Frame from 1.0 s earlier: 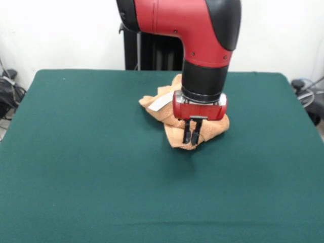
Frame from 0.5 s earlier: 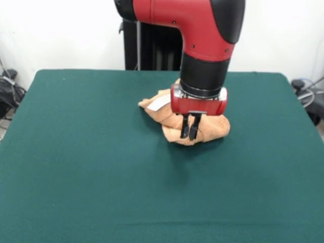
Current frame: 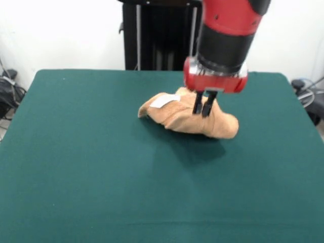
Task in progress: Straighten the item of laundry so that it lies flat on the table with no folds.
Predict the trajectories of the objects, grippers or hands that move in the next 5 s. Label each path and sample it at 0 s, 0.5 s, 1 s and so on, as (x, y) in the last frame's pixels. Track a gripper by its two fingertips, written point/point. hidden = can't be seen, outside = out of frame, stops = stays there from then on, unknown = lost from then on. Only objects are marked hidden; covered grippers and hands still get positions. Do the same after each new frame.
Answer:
orange towel: (189, 114) (199, 109) (205, 107) (220, 100) (247, 83) (144, 81) (107, 81) (91, 75) (85, 68) (83, 57) (73, 57)
gripper: (201, 120)/(201, 120) (220, 49)/(220, 49) (232, 6)/(232, 6) outside outside outside outside outside outside outside outside

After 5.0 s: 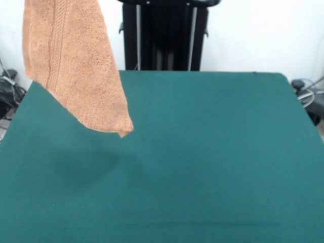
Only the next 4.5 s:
orange towel: (73, 57) (54, 76) (77, 90) (149, 105) (176, 133) (186, 141) stops
gripper: outside outside outside (177, 17)/(177, 17) (236, 74)/(227, 72) (233, 88)/(212, 83) (221, 84)/(199, 78) (151, 94)/(130, 88) (115, 118)/(96, 111) (139, 131)/(120, 126)

